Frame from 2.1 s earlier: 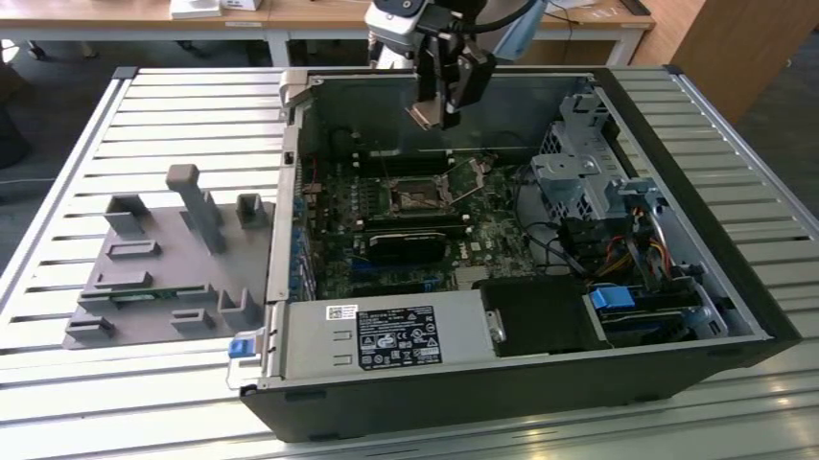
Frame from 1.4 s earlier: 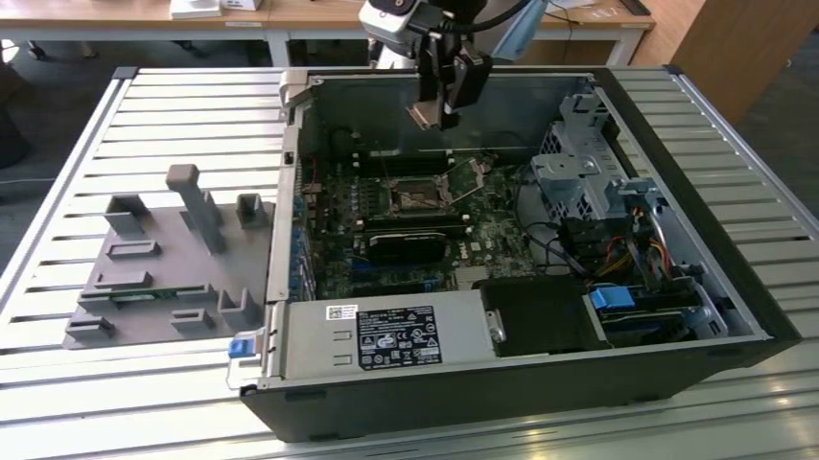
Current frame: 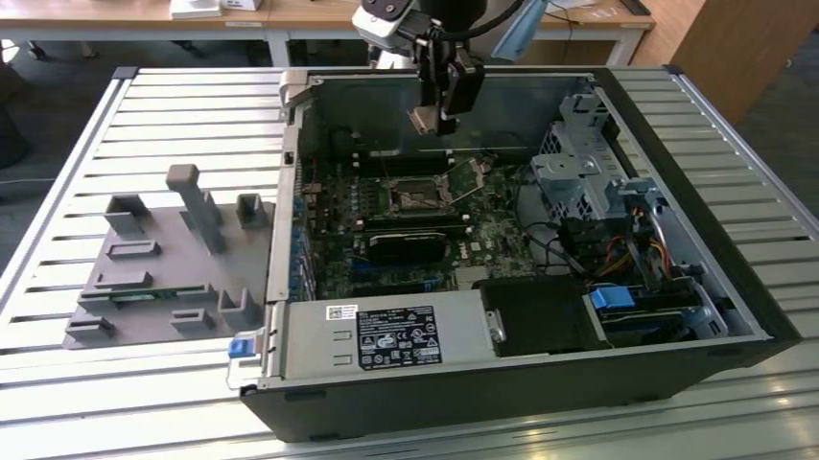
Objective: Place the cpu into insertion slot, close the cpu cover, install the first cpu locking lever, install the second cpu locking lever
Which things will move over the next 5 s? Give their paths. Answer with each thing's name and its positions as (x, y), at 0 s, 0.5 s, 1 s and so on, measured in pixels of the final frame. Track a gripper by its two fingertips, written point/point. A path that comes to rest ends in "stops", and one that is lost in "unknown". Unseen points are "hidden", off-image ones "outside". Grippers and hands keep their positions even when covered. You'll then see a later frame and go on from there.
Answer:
silver cpu chip: (430, 119) (429, 120) (429, 121) (429, 123) (428, 128) (427, 133) (426, 136) (426, 139) stops
gripper: (443, 142)/(429, 119) (441, 144)/(431, 120) (440, 144)/(431, 119) (439, 147)/(431, 123) (438, 153)/(430, 129) (438, 158)/(429, 133) (437, 161)/(429, 137) (437, 164)/(429, 140) stops

